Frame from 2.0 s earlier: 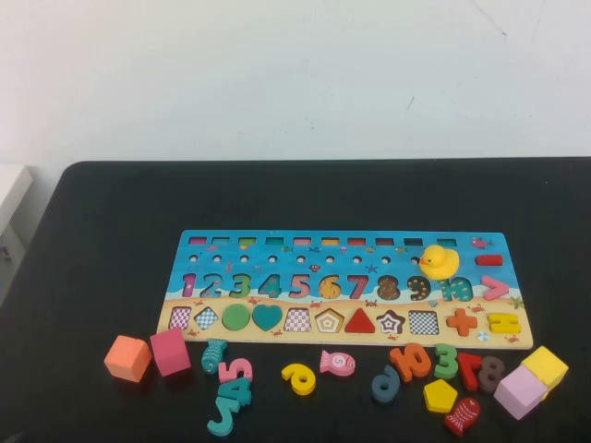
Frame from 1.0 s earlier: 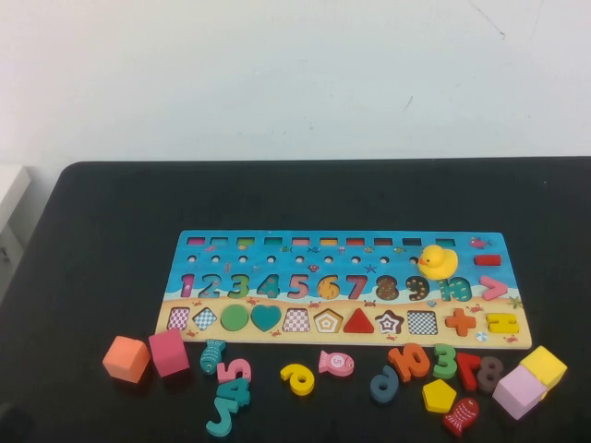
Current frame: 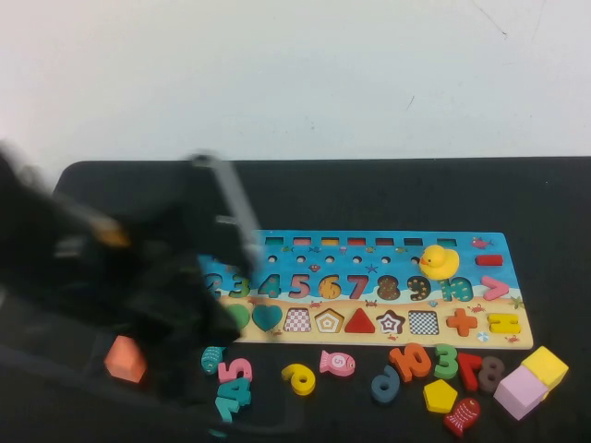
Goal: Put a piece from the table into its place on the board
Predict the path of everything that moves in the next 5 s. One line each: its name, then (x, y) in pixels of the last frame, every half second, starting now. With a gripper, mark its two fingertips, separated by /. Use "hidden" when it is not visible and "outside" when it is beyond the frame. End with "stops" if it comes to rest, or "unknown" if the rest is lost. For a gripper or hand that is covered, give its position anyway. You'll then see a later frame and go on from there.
yellow pentagon piece: (440, 396) (440, 396) (440, 396) hidden hidden hidden hidden hidden (321, 319) (326, 320) (331, 321)
robot's left gripper: (231, 339)/(231, 339) (359, 353)/(359, 364) (416, 373)/(428, 414) (428, 381)/(439, 421) (427, 387)/(438, 426) (427, 391)/(434, 417) (396, 353)/(401, 380) (309, 285)/(311, 307) (313, 318)/(314, 339) (322, 304)/(323, 325) (324, 313)/(326, 334)

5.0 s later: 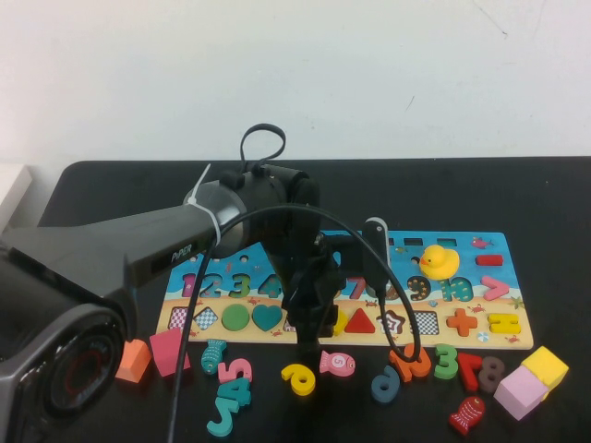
robot's left gripper: (324, 313)/(326, 334) (325, 307)/(328, 329) (322, 305)/(326, 329) (319, 309)/(323, 335) (337, 284)/(338, 284) (341, 307)/(341, 307) (338, 222)/(338, 222) (270, 282)/(270, 282) (161, 349)/(161, 350) (29, 396)/(29, 396) outside

